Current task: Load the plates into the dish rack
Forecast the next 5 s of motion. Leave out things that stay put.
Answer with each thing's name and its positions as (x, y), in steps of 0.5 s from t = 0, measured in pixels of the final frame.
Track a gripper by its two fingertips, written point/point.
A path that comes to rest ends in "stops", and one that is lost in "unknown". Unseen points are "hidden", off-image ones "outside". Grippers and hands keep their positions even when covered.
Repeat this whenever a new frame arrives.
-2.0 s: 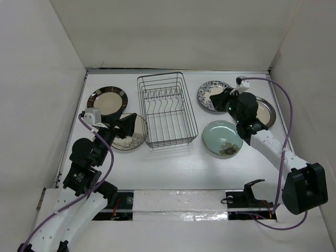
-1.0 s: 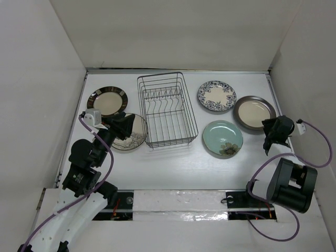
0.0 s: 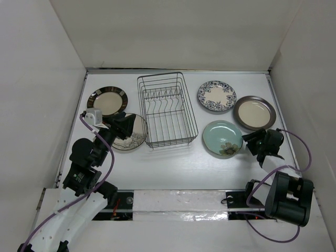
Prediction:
teal plate with flower: (223, 138) (223, 138) (222, 137) (227, 126) (216, 93) (194, 74) (185, 78) (180, 84) (177, 75) hidden hidden
robot's right gripper: (242, 136)/(246, 143) (237, 138)/(240, 142) (237, 140)/(238, 141) (243, 135)/(243, 135) (241, 92)/(241, 92) (206, 64)/(206, 64) (197, 69)/(197, 69) (189, 73)/(189, 73) (185, 61)/(185, 61) (192, 67)/(192, 67) (188, 77)/(188, 77)

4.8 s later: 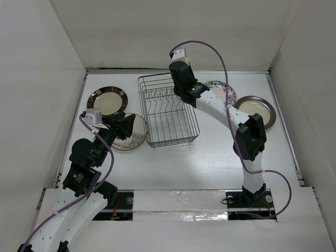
white plate with blue floral rim: (217, 96) (217, 96) (217, 96) (217, 96) (217, 96) (216, 95) (215, 93) (216, 96) (222, 94) (211, 75) (188, 62)
robot's right gripper: (190, 71)/(191, 71) (186, 82)/(187, 82) (182, 78)/(193, 77) (218, 105)/(222, 108) (223, 106)/(226, 115) (221, 102)/(223, 110) (221, 106)/(221, 107) (227, 103)/(227, 104) (234, 106)/(234, 106) (238, 86)/(238, 86) (205, 56)/(205, 56)

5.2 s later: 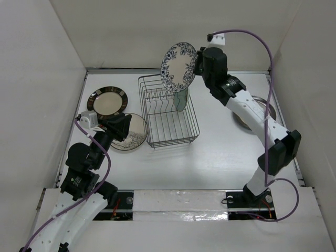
white plate with blue floral rim: (179, 67) (176, 75) hidden (175, 77) (175, 88) hidden (175, 92) stops
robot's left gripper: (124, 113)/(131, 114) (124, 113)/(131, 114) (124, 113)/(130, 114) (124, 113)/(130, 114) (124, 112)/(128, 113) (127, 111)/(130, 111) (123, 103)/(125, 102) (97, 115)/(102, 105) (101, 127)/(104, 117) (100, 117)/(102, 109) (99, 110)/(99, 108)
robot's right gripper: (198, 59)/(198, 59) (189, 65)/(190, 65) (183, 67)/(183, 67) (185, 69)/(186, 69) (180, 79)/(180, 79) (174, 85)/(184, 82) (184, 84)/(184, 84) (194, 110)/(196, 109) (201, 106)/(204, 105) (202, 106)/(205, 106) (207, 104)/(209, 104)

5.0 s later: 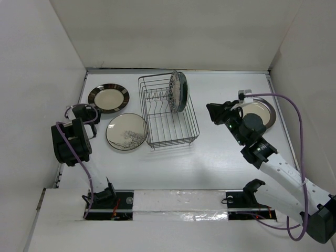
beige plate with dark striped rim: (109, 98) (106, 92) (102, 75) (129, 86) (141, 90) (142, 96) (167, 84) (168, 81) (169, 83) (171, 85) (172, 86)
robot's left gripper: (99, 110)/(100, 109) (96, 105)/(97, 104) (89, 89)/(90, 87) (111, 96)/(111, 95) (121, 99)/(122, 99) (124, 106)/(127, 103) (122, 105)/(127, 100) (124, 102)/(124, 101) stops
robot's right gripper: (206, 104)/(208, 104) (195, 109)/(200, 108) (181, 109)/(189, 106) (156, 90)/(169, 86) (152, 92)/(159, 89) (155, 93)/(156, 93) (182, 84)/(183, 84) (176, 77)/(178, 76) (175, 81)/(176, 81) (176, 85)/(178, 84) (178, 85)/(180, 84)

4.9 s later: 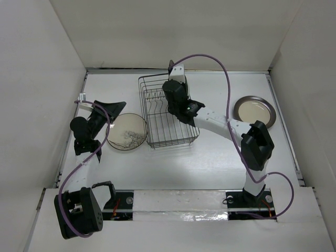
beige plate with dark striped rim: (173, 85) (171, 91) stops
cream plate with tree pattern: (127, 132) (127, 132) (127, 132) (127, 132) (127, 132) (127, 131) (127, 130) (124, 129) (116, 117) (122, 106) (139, 100)
robot's left gripper: (123, 103)/(124, 102) (123, 104)/(124, 102) (118, 109)/(121, 104) (110, 122)/(111, 120) (108, 145)/(115, 132) (116, 150)/(120, 139) (119, 144)/(120, 139) (115, 141)/(115, 139) (105, 130)/(106, 129) (99, 115)/(101, 113) (122, 105)/(123, 105)
robot's right gripper: (179, 84)/(181, 84) (175, 92)/(177, 92) (167, 91)/(179, 91) (161, 85)/(179, 83) (178, 101)/(194, 97) (190, 95)/(206, 93) (188, 95)/(204, 93) (187, 96)/(202, 94) (183, 99)/(187, 98) (155, 101)/(168, 95) (156, 92)/(169, 86)

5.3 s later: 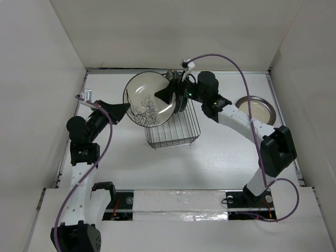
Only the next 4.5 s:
cream plate with tree pattern: (150, 99) (151, 107) (159, 92) (166, 73) (167, 83) (166, 90) (166, 94) stops
robot's left gripper: (128, 103)/(129, 103) (125, 102)/(130, 101) (107, 95)/(120, 90) (128, 102)/(130, 101) (136, 109)/(139, 109) (136, 109)/(139, 110) (135, 109)/(139, 109) (135, 109)/(139, 109) (140, 111)/(141, 111) (142, 114)/(146, 115)
robot's right gripper: (155, 94)/(164, 88) (162, 99)/(162, 99) (175, 85)/(175, 85) (174, 72)/(174, 72) (172, 81)/(172, 81) (170, 91)/(170, 91) (165, 93)/(170, 92) (164, 87)/(170, 86) (254, 93)/(254, 93) (268, 122)/(270, 132)

